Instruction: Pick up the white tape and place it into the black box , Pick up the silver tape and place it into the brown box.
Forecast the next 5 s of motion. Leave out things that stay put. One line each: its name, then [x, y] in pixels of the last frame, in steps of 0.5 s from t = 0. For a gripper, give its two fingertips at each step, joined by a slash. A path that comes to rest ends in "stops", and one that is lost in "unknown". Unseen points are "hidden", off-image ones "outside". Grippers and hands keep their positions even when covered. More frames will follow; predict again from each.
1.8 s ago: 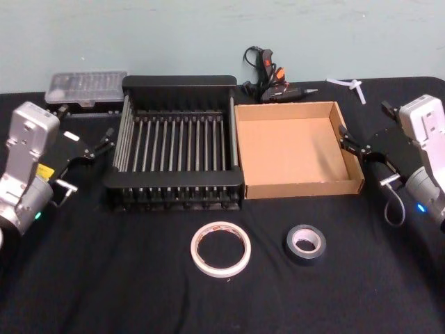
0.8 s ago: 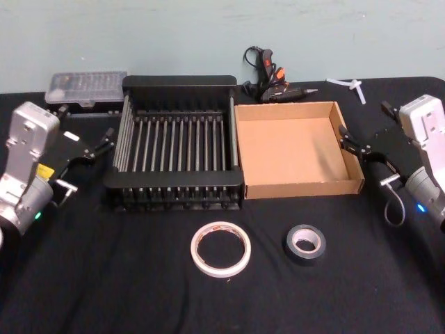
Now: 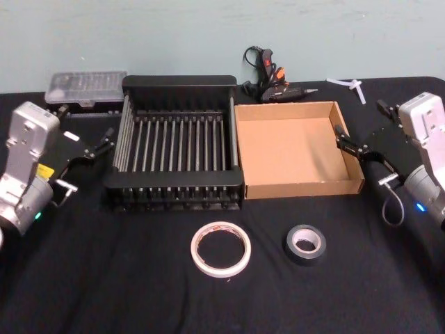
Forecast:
robot's right gripper: [341, 125]/[380, 104] [329, 139]/[368, 119] [318, 169]/[355, 149] [311, 207]/[347, 187] [309, 237]/[345, 216] [314, 236]/[350, 216] [309, 236]/[344, 217] [307, 237]/[342, 218] [306, 238]/[340, 218] [310, 235]/[336, 220] [320, 230]/[329, 225]

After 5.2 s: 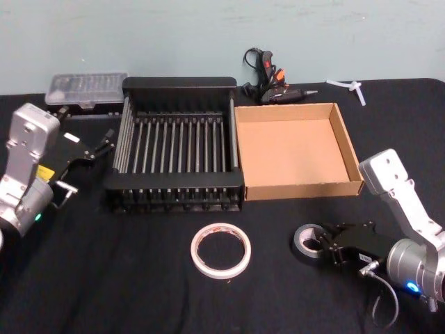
silver tape roll: [311, 244] [310, 241] [315, 212] [319, 179] [323, 145] [318, 131] [310, 132] [306, 134] [316, 144] [329, 154] [329, 154]
robot's right gripper: [322, 229]/[328, 226] [321, 225]/[327, 221] [327, 196]/[333, 193] [338, 153]/[345, 150] [340, 123]/[347, 119] [326, 120]/[333, 116] [315, 122]/[320, 117] [314, 125]/[319, 121] [309, 127]/[323, 117] [301, 133]/[330, 111] [300, 134]/[333, 110]

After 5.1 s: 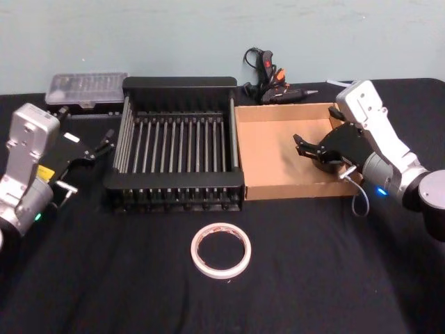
robot's right gripper: [299, 134]/[332, 109] [294, 139]/[328, 114] [281, 175]/[311, 146] [267, 213]/[293, 180] [255, 231]/[280, 199] [243, 232]/[268, 200] [232, 236]/[256, 203] [229, 241]/[252, 209] [228, 243]/[251, 210] stops

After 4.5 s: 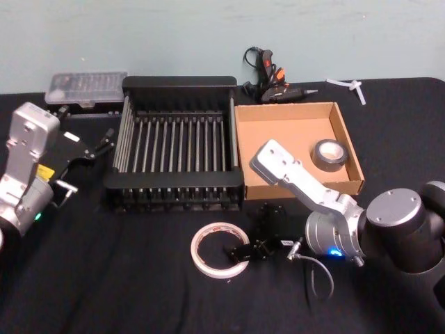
white tape roll: [220, 249] [220, 249] [220, 249] [220, 249] [231, 255] [231, 255] [228, 238] [224, 220] [223, 191] [222, 155] [219, 125]
robot's right gripper: [230, 244]/[253, 212] [229, 245]/[253, 213] [230, 243]/[252, 214] [235, 236]/[246, 221] [241, 230]/[244, 226] [241, 230]/[244, 226] [236, 224]/[239, 220] [235, 200]/[238, 196] [238, 163]/[241, 159] [241, 120]/[244, 116] [234, 101]/[237, 98]

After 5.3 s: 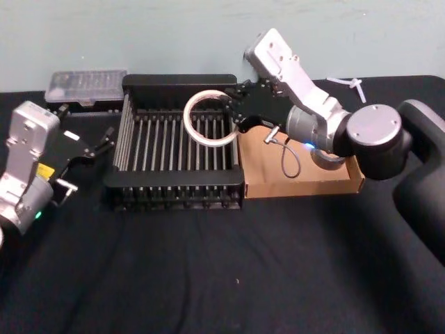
white tape roll: [211, 118] [200, 125] [197, 134] [200, 143] [201, 148] stops
robot's right gripper: [226, 96]/[229, 92] [211, 103]/[214, 99] [207, 106]/[210, 102] [205, 108]/[212, 99] [198, 115]/[217, 91] [197, 117]/[222, 85] [221, 110]/[251, 78] [268, 121]/[303, 91] [297, 135]/[333, 109] stops

